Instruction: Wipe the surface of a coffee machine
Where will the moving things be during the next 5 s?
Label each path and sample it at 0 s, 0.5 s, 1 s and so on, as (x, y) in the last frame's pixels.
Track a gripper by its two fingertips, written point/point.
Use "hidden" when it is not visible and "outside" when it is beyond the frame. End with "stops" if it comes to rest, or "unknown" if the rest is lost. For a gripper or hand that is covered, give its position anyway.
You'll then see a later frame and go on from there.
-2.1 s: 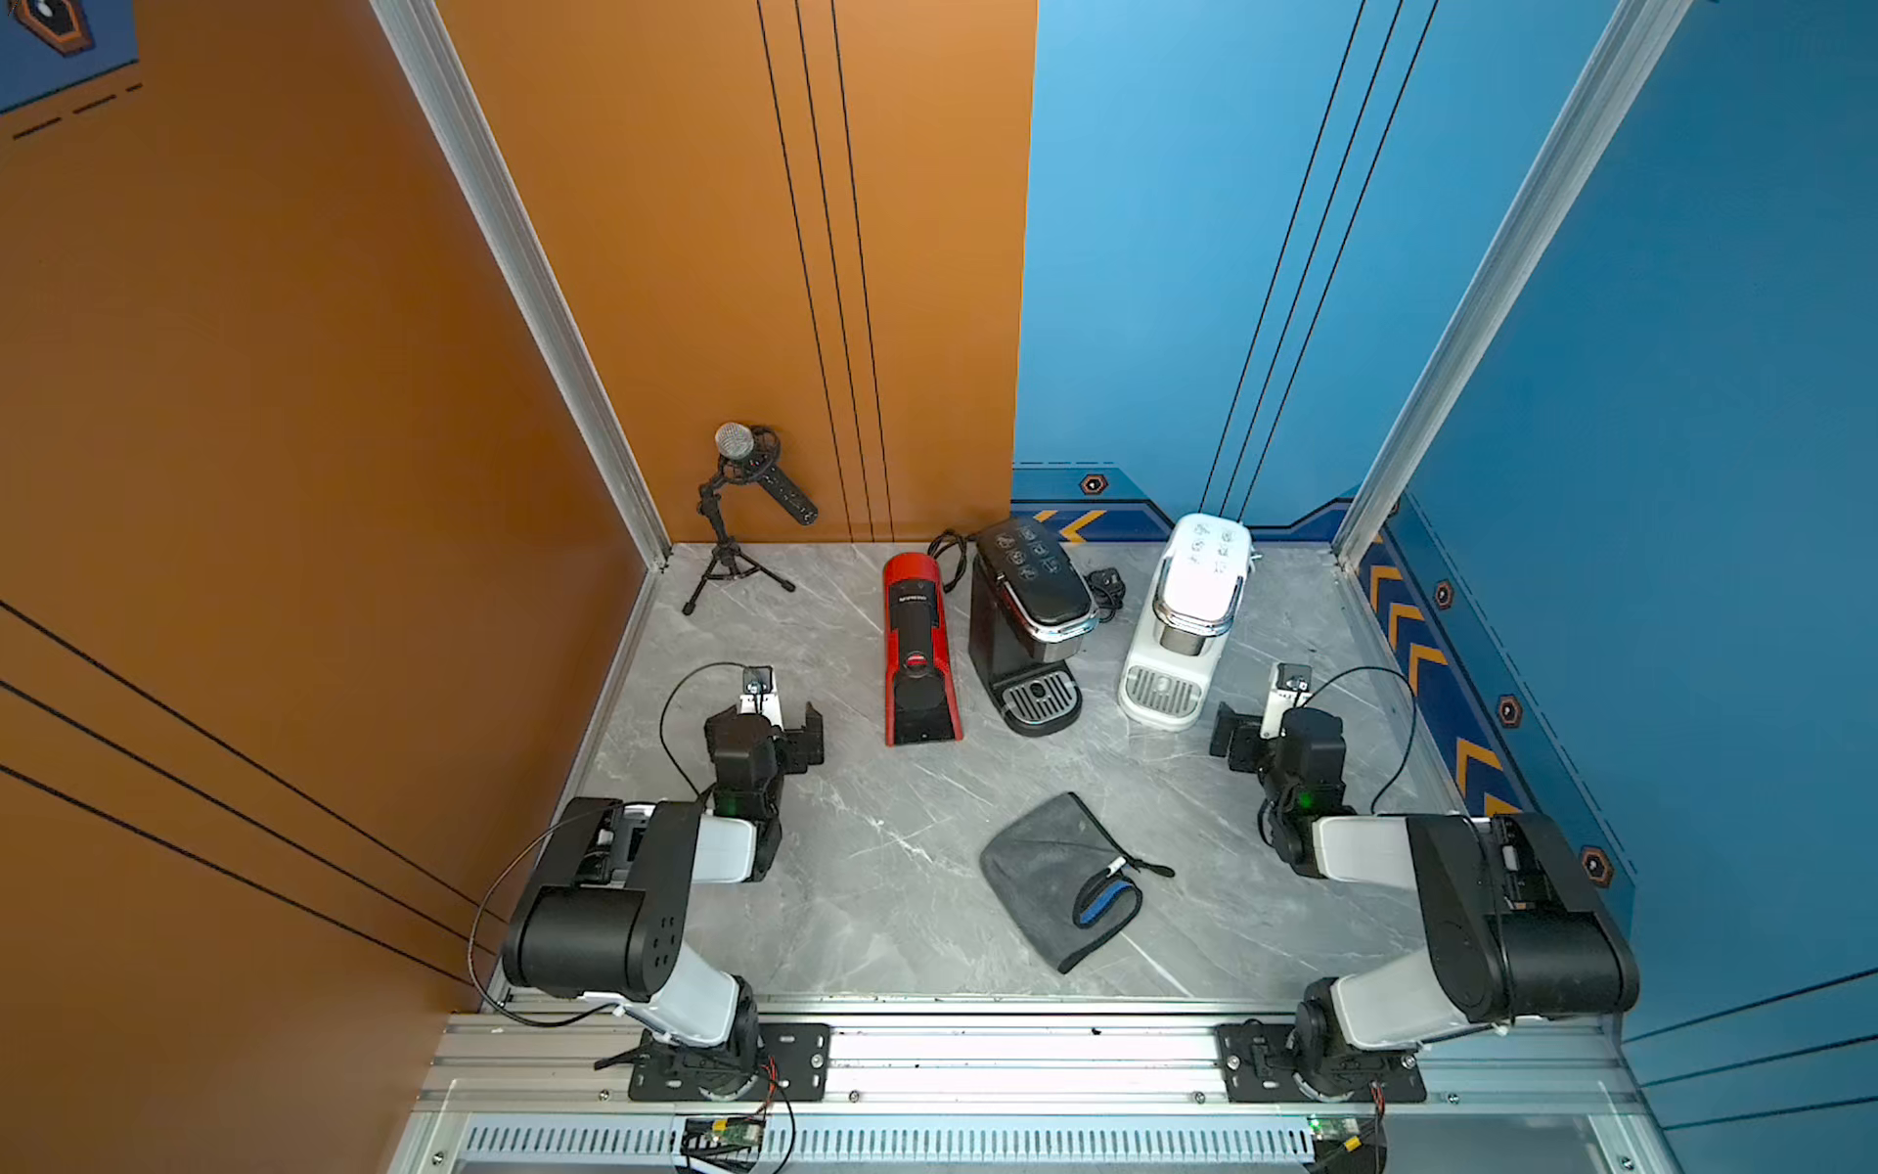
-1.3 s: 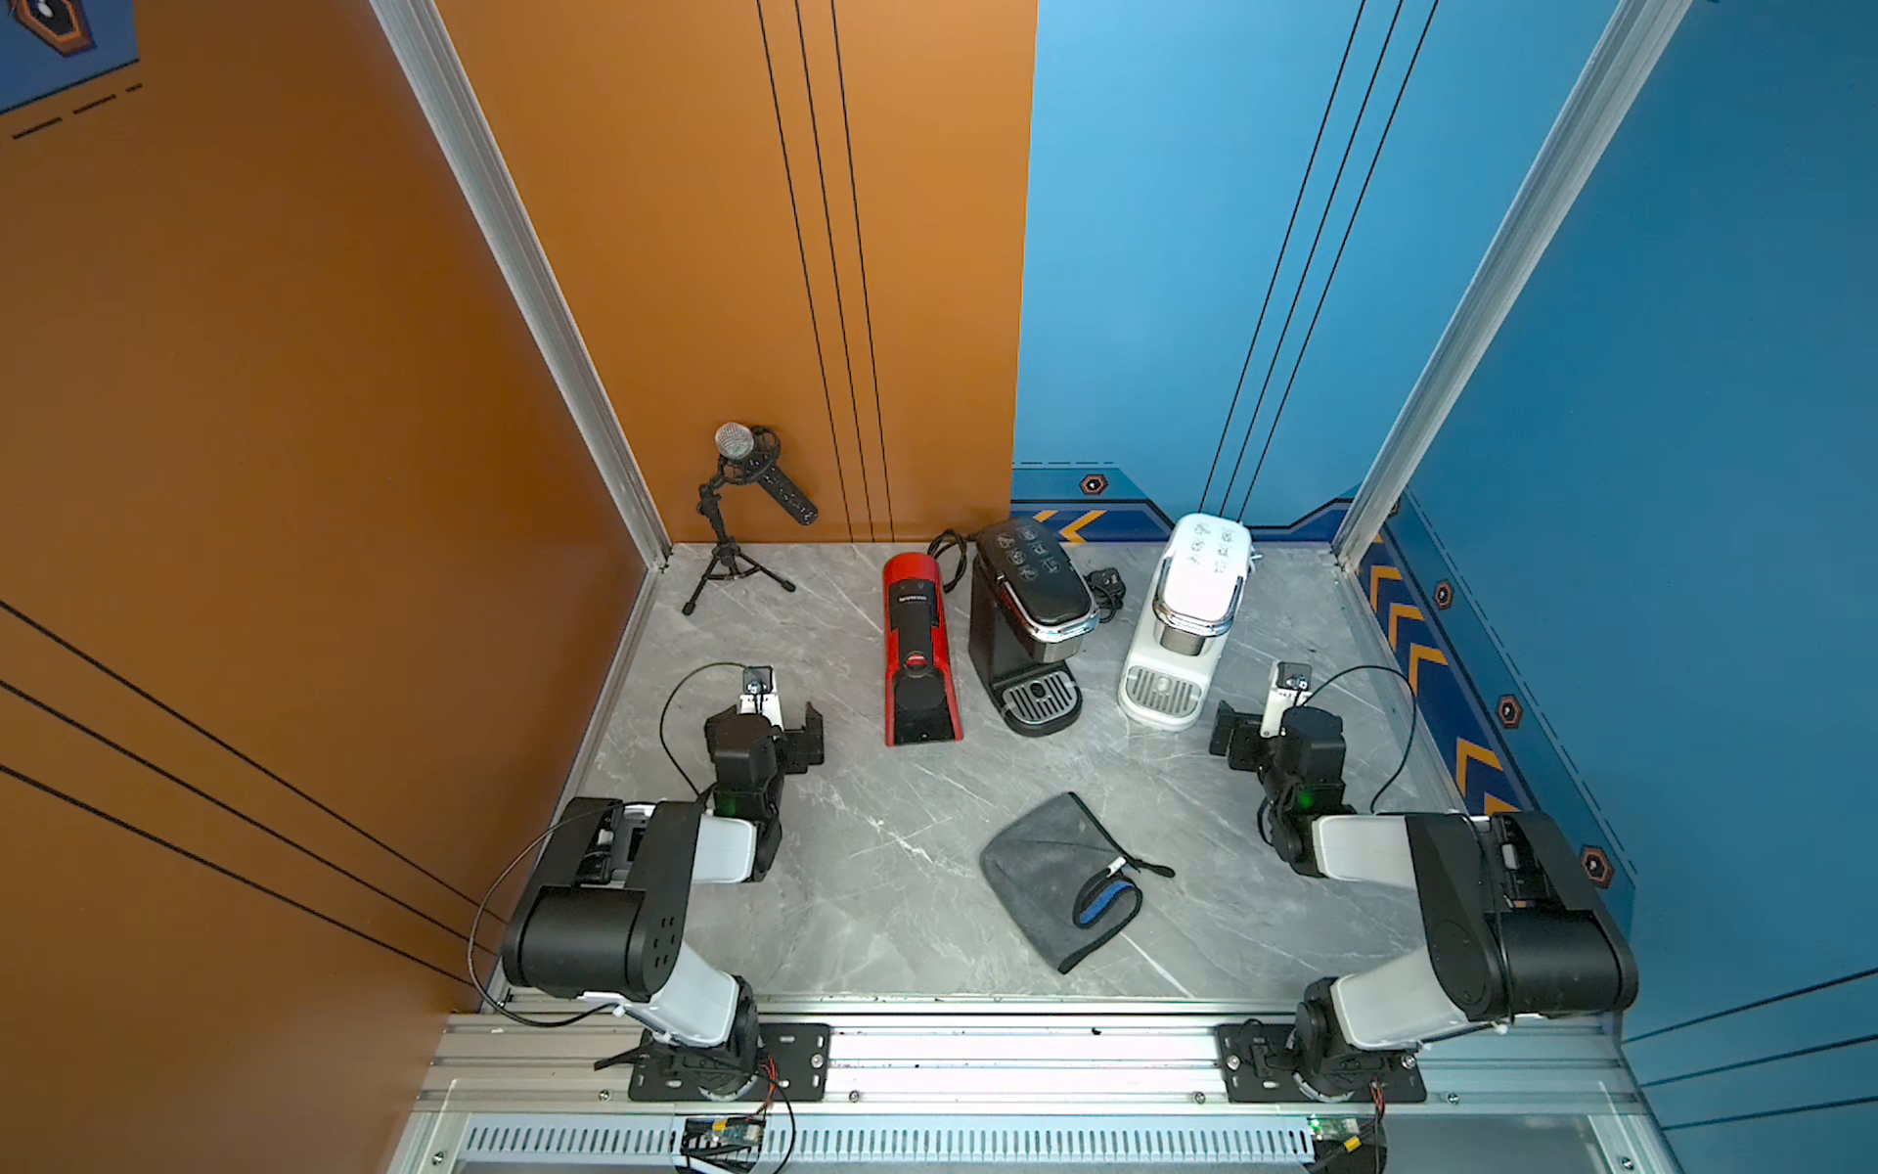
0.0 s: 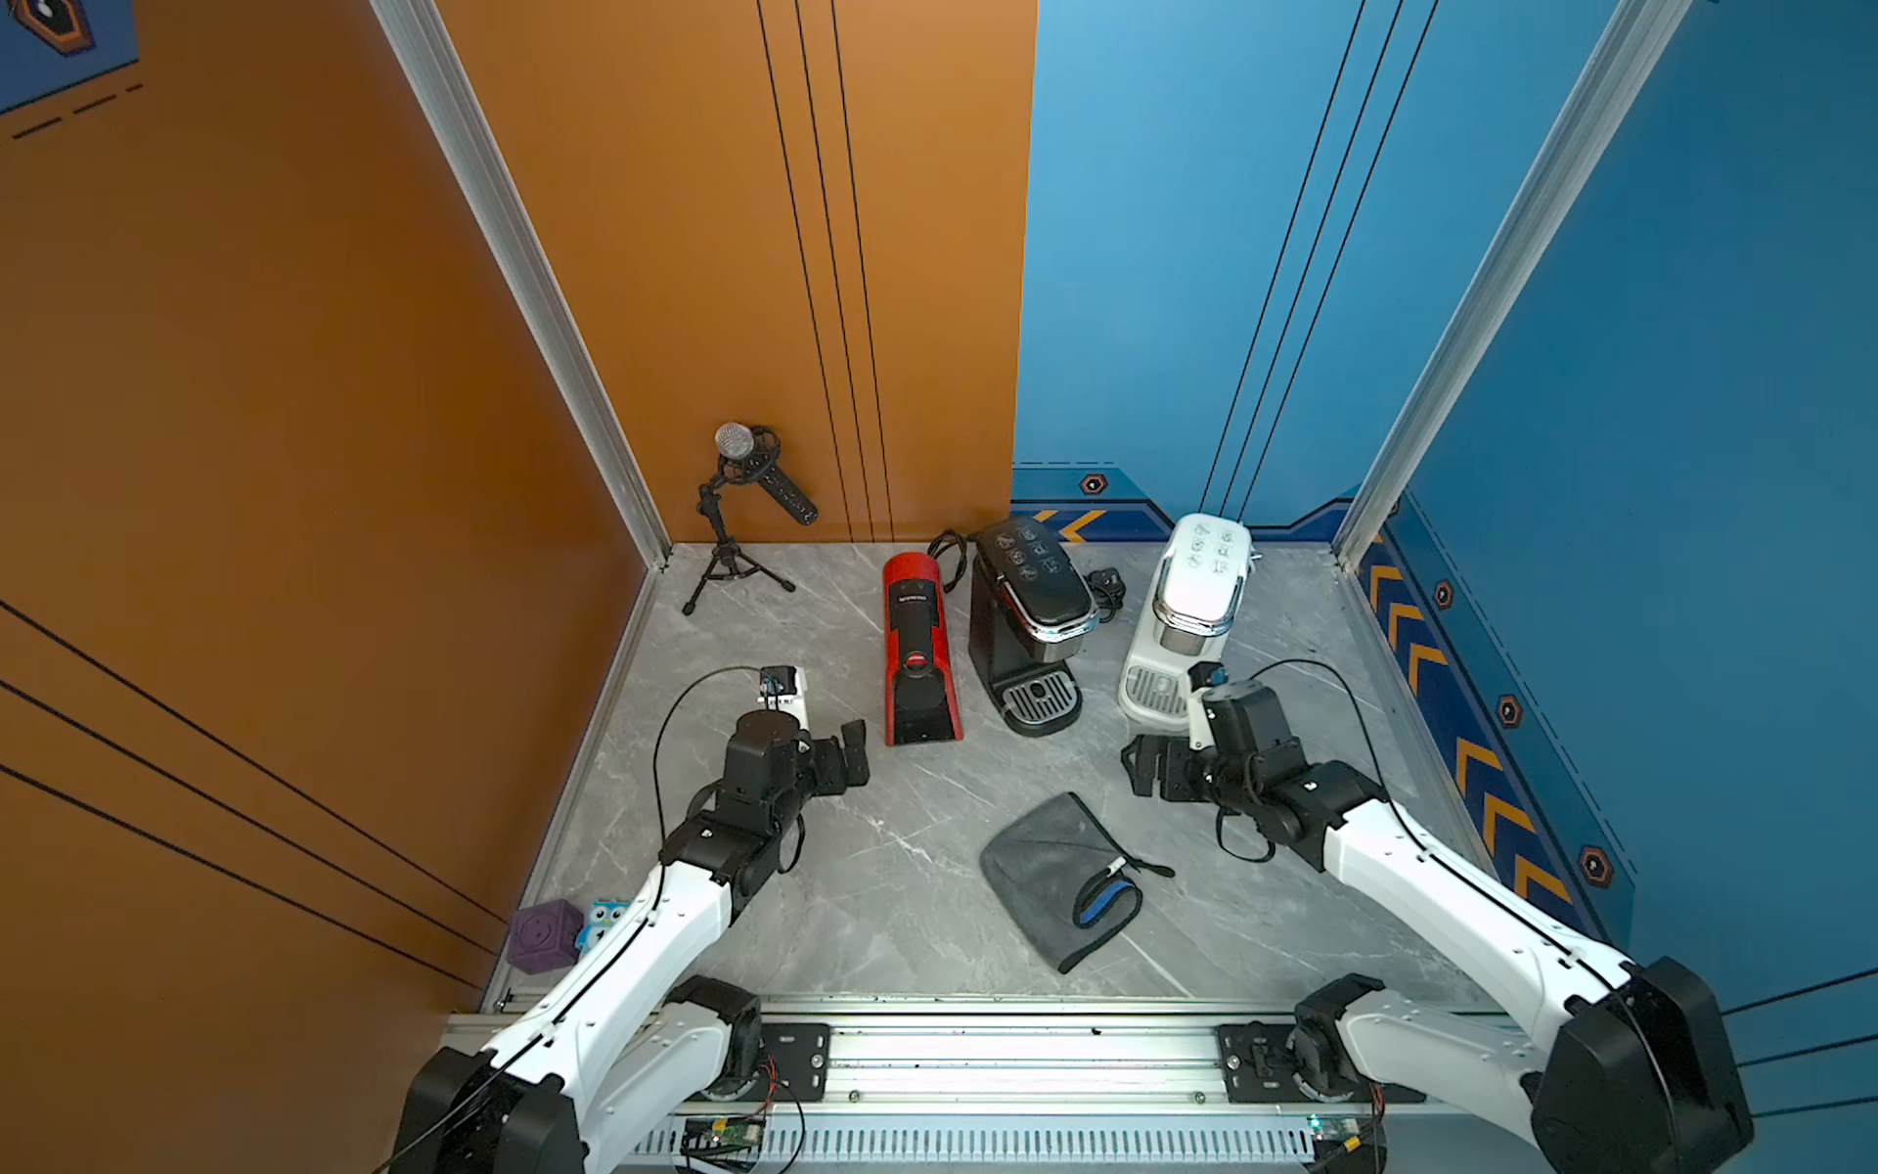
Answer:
grey cloth: (1062, 878) (1062, 878) (1058, 884) (1117, 853) (1219, 797) (1275, 716) (1265, 599) (1249, 533) (1225, 544) (1212, 548) (1201, 550)
robot's left gripper: (792, 731)/(862, 726) (840, 777)/(906, 779) (860, 774)/(929, 777) (850, 779)/(918, 778) (923, 768)/(991, 794) (1051, 720)/(1113, 751) (1092, 704)/(1156, 729) (1069, 714)/(1134, 729) (1050, 721)/(1115, 731) (976, 731)/(1040, 736) (1028, 738)/(1094, 761)
robot's right gripper: (1125, 755)/(1194, 758) (1039, 875)/(1105, 836) (1016, 903)/(1075, 852) (1024, 892)/(1055, 868) (1152, 812)/(1160, 812) (1294, 744)/(1300, 750) (1285, 555)/(1290, 560) (1229, 537)/(1236, 540) (1216, 552)/(1224, 553) stops

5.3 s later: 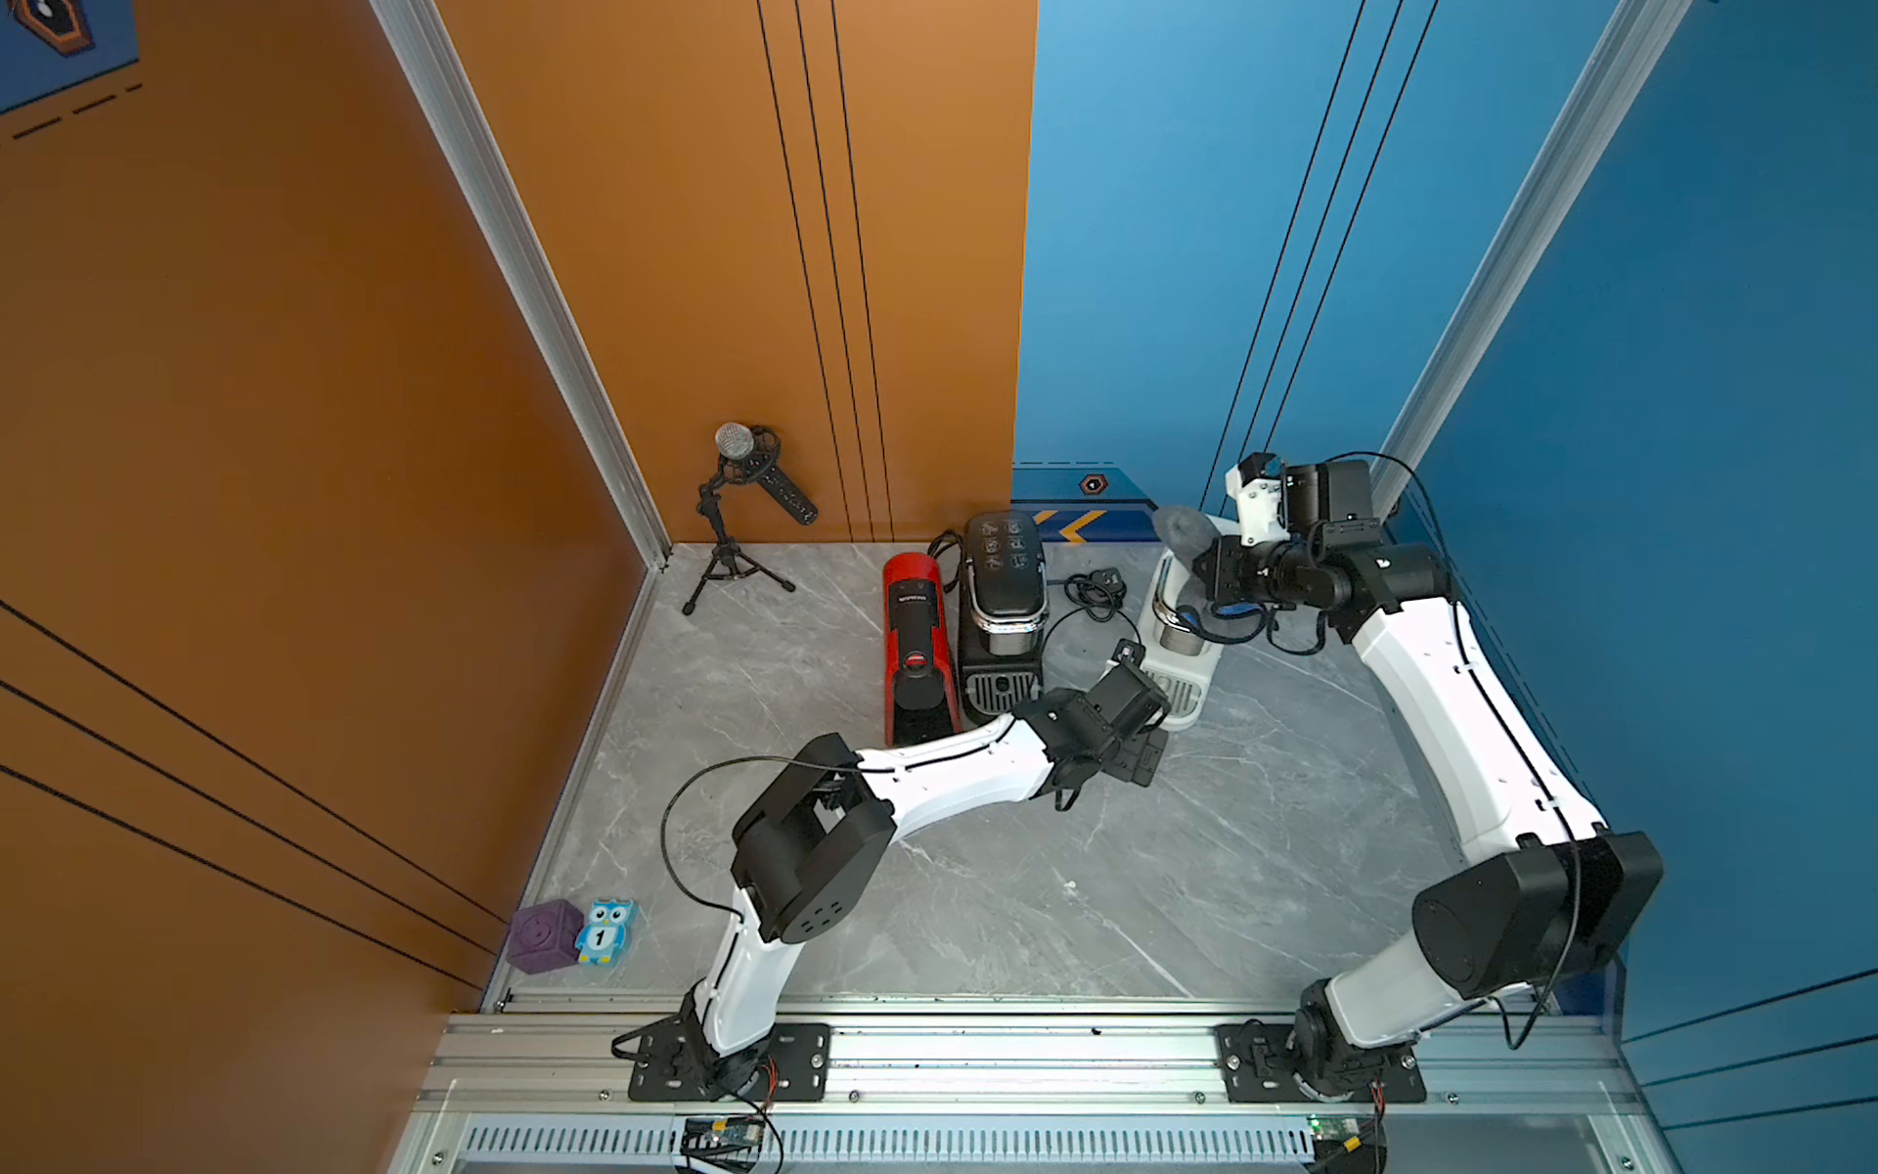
grey cloth: (1194, 552) (1167, 540) (1199, 512) (1220, 504) (1203, 531) (1213, 512) (1215, 487) (1218, 496) (1220, 553) (1221, 587) (1214, 572)
robot's left gripper: (1079, 714)/(1146, 742) (1097, 713)/(1160, 741) (1111, 722)/(1174, 749) (1114, 738)/(1169, 756) (1122, 722)/(1176, 734) (1125, 725)/(1181, 736) (1131, 730)/(1187, 742) (1125, 730)/(1181, 741) (1117, 732)/(1172, 742) (1096, 734)/(1151, 744) (1093, 734)/(1148, 744)
robot's right gripper: (1198, 565)/(1206, 565) (1165, 567)/(1173, 566) (1209, 508)/(1217, 509) (1233, 515)/(1241, 516) (1208, 538)/(1217, 538) (1212, 524)/(1222, 525) (1219, 493)/(1227, 495) (1215, 496)/(1219, 499) (1206, 536)/(1208, 540) (1194, 602)/(1197, 607) (1193, 594)/(1194, 600)

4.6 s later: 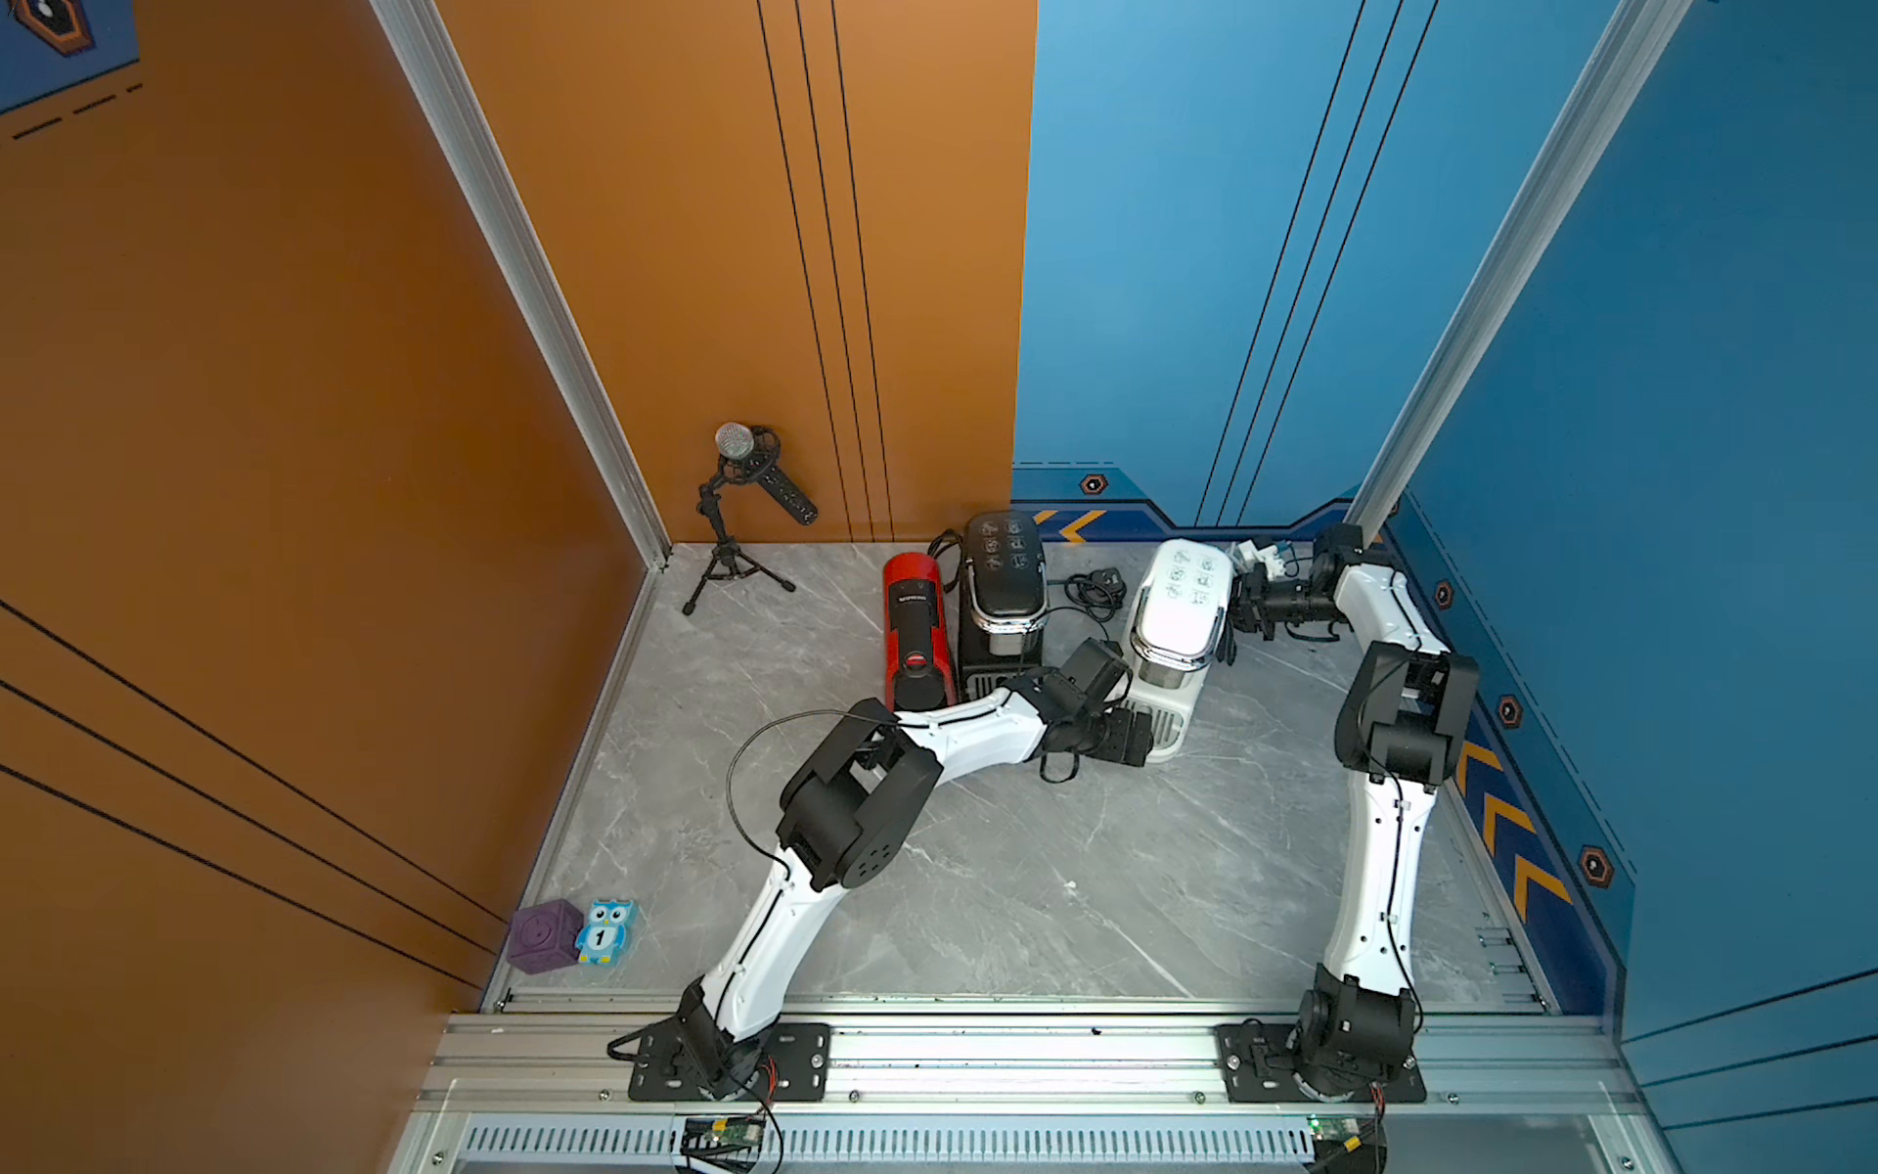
grey cloth: (1221, 587) (1212, 568) (1207, 562) (1213, 581) (1209, 565) (1203, 550) (1213, 585) (1205, 558) (1205, 568) (1204, 575) (1198, 554)
robot's right gripper: (1194, 602)/(1197, 607) (1195, 588)/(1196, 593) (1202, 559)/(1203, 565) (1189, 601)/(1190, 607) (1194, 581)/(1194, 587) (1201, 554)/(1201, 559) (1187, 605)/(1189, 610) (1196, 574)/(1198, 579) (1195, 567)/(1197, 572) (1188, 588)/(1190, 594) (1195, 556)/(1198, 562)

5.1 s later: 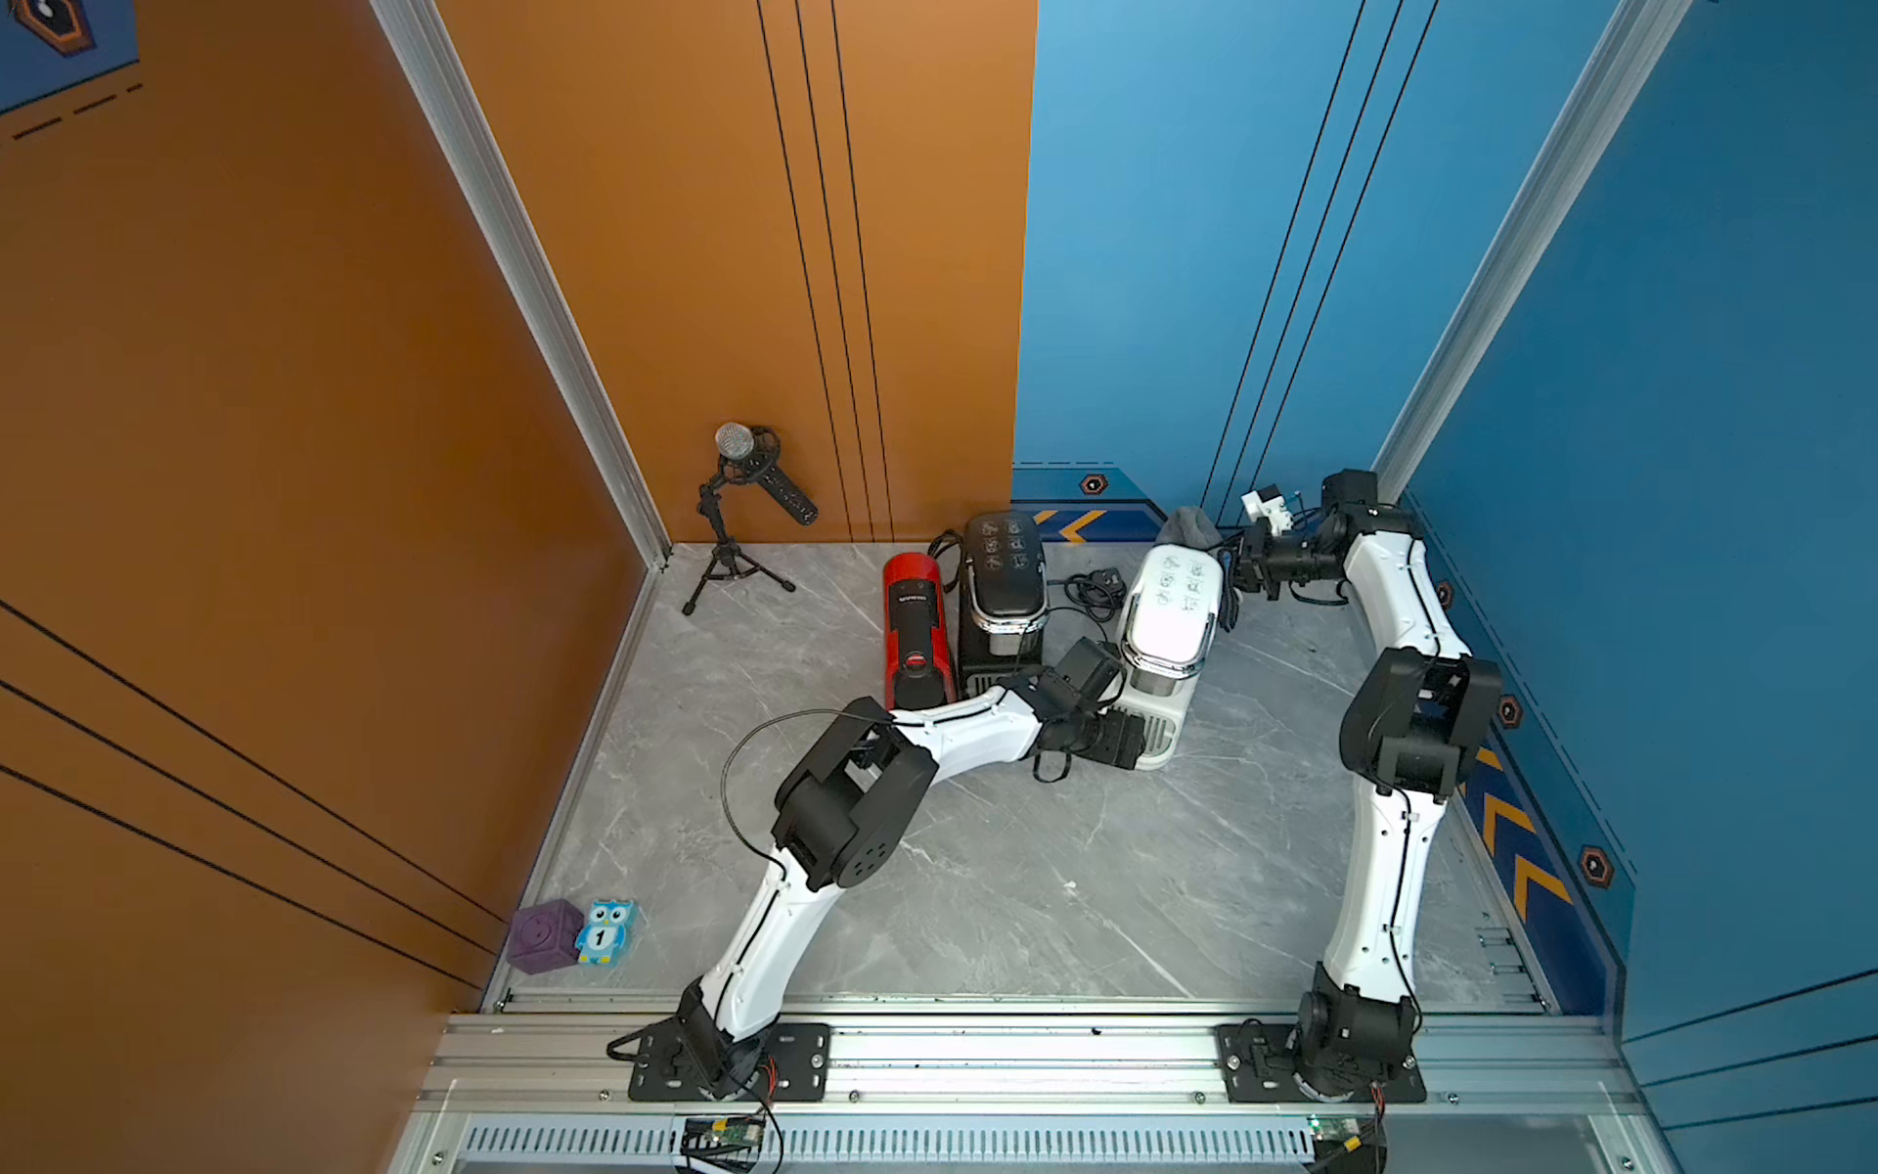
grey cloth: (1197, 549) (1209, 590) (1235, 550) (1233, 652) (1239, 639) (1244, 636) (1246, 637) (1253, 616) (1242, 662) (1247, 648) (1251, 635)
robot's left gripper: (1090, 734)/(1143, 748) (1090, 735)/(1143, 748) (1098, 732)/(1151, 743) (1108, 730)/(1161, 741) (1114, 732)/(1167, 742) (1126, 742)/(1179, 755) (1094, 744)/(1148, 759) (1095, 739)/(1145, 756) (1101, 760)/(1150, 781) (1108, 771)/(1157, 795) (1106, 771)/(1156, 797)
robot's right gripper: (1194, 560)/(1196, 565) (1188, 597)/(1190, 603) (1243, 546)/(1247, 552) (1223, 657)/(1228, 663) (1219, 642)/(1224, 648) (1238, 610)/(1244, 615) (1220, 660)/(1225, 666) (1253, 594)/(1258, 600) (1223, 670)/(1228, 676) (1240, 621)/(1246, 626) (1238, 641)/(1245, 647)

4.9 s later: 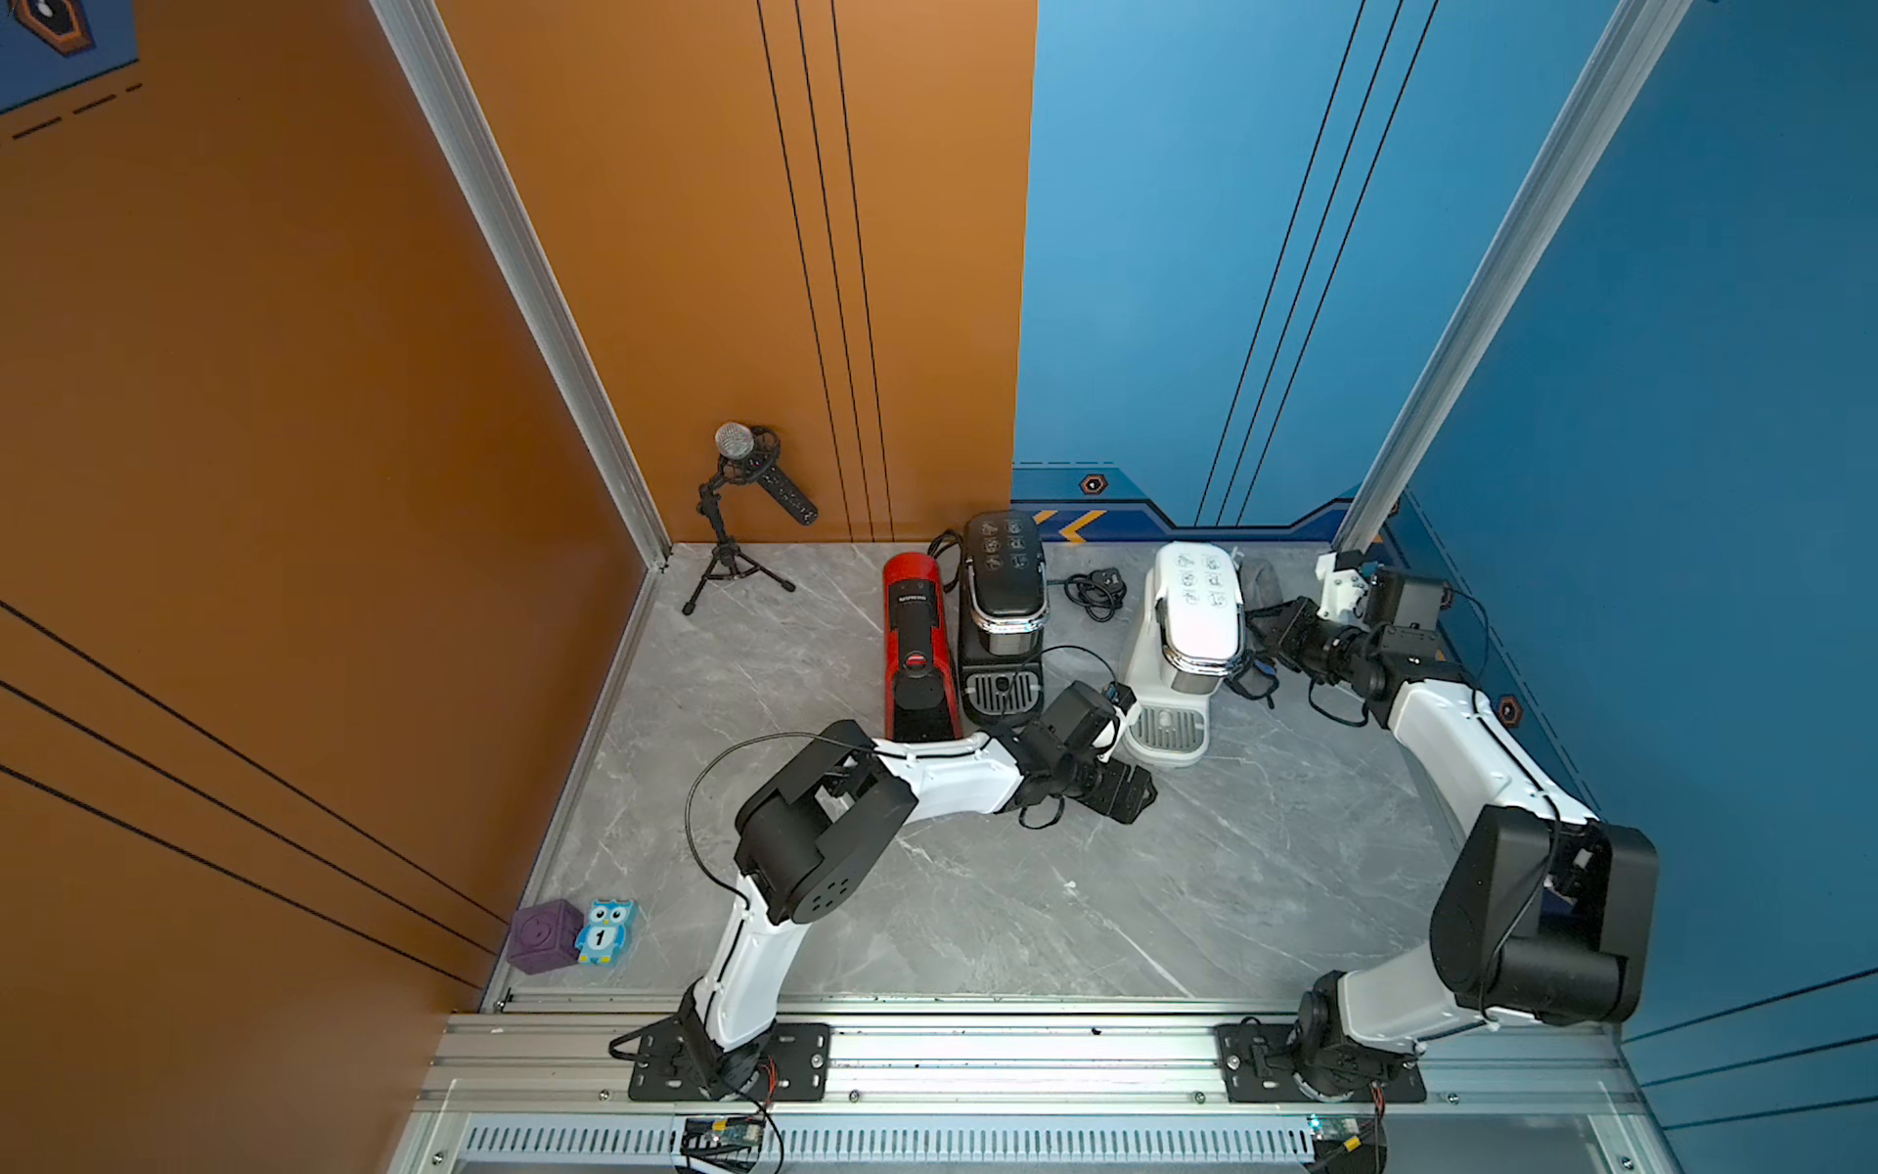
grey cloth: (1256, 613) (1238, 693) (1258, 607) (1272, 563) (1186, 577) (1170, 600) (1166, 610) (1168, 610) (1164, 601) (1139, 577) (1141, 570)
robot's left gripper: (1105, 772)/(1155, 798) (1112, 773)/(1163, 800) (1110, 768)/(1161, 795) (1094, 698)/(1148, 722) (1100, 639)/(1150, 657) (1093, 581)/(1147, 595) (1120, 575)/(1176, 580) (1149, 589)/(1198, 592) (1180, 584)/(1185, 584) (1118, 546)/(1121, 545) (1143, 543)/(1147, 543)
robot's right gripper: (1245, 617)/(1251, 622) (1226, 680)/(1233, 686) (1246, 612)/(1252, 618) (1272, 569)/(1279, 573) (1187, 588)/(1194, 588) (1159, 616)/(1169, 611) (1157, 621)/(1168, 616) (1163, 617)/(1174, 612) (1166, 613)/(1178, 608) (1173, 606)/(1212, 599) (1215, 637)/(1255, 639)

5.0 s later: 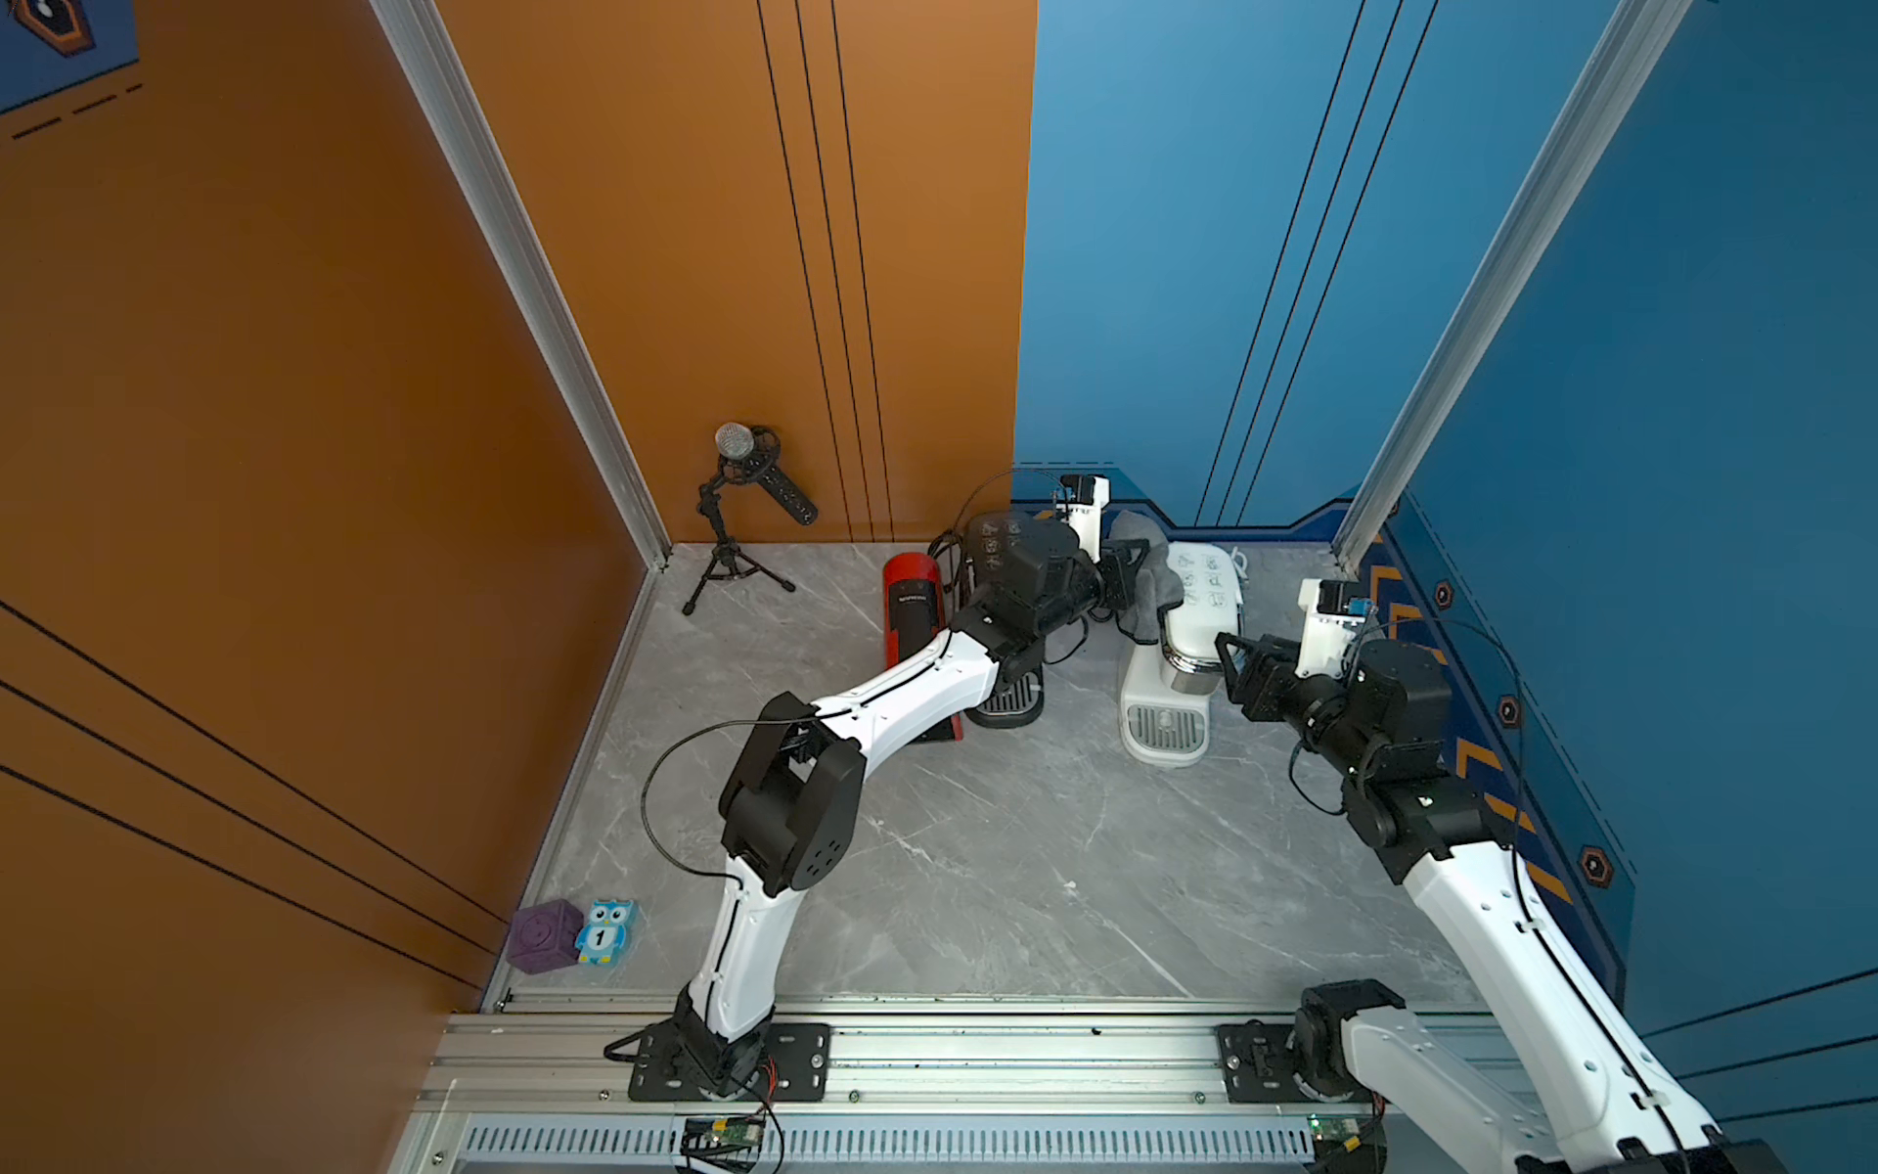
grey cloth: (1141, 569) (1145, 580) (1136, 634) (1138, 679) (1138, 657) (1156, 557) (1169, 560) (1156, 599) (1174, 619) (1177, 613) (1183, 584)
white coffee machine: (1183, 652) (1184, 652) (1193, 652) (1215, 655) (1230, 655) (1230, 655) (1230, 655) (1230, 655) (1250, 666) stops
robot's left gripper: (1145, 545)/(1149, 545) (1146, 551)/(1150, 552) (1134, 596)/(1138, 597) (1150, 660)/(1154, 660) (1143, 630)/(1147, 631) (1157, 515)/(1161, 515) (1163, 545)/(1167, 545) (1160, 580)/(1164, 581) (1173, 606)/(1177, 607) (1170, 604)/(1174, 605) (1167, 547)/(1171, 548)
robot's right gripper: (1220, 637)/(1260, 640) (1237, 639)/(1278, 643) (1237, 639)/(1277, 644) (1242, 641)/(1282, 647) (1260, 676)/(1301, 688) (1225, 751)/(1263, 762) (1197, 758)/(1235, 765) stops

